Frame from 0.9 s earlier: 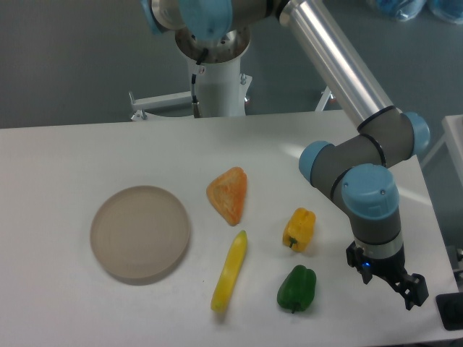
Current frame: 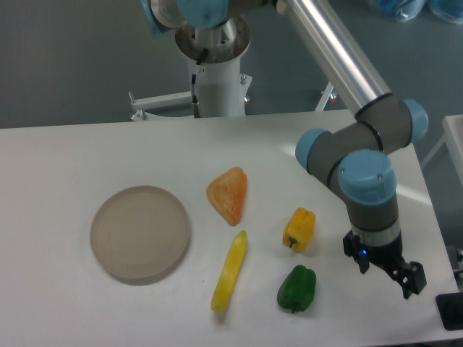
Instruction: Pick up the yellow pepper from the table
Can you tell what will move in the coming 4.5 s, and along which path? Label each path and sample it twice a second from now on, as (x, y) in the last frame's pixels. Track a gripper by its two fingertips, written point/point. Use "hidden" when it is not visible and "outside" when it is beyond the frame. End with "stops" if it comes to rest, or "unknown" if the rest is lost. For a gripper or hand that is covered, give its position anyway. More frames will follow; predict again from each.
yellow bell pepper: (299, 229) (299, 229) (299, 229) (299, 229) (299, 229) (299, 229) (301, 231) (309, 229) (320, 226) (328, 224)
gripper: (409, 297)/(368, 273) (387, 243)/(346, 222) (349, 224)/(311, 208) (335, 231)/(298, 215) (323, 229)/(288, 213) (318, 232)/(284, 216) (309, 231)/(294, 224) (324, 233)/(308, 226) (337, 227)/(320, 219) (340, 224)/(323, 216)

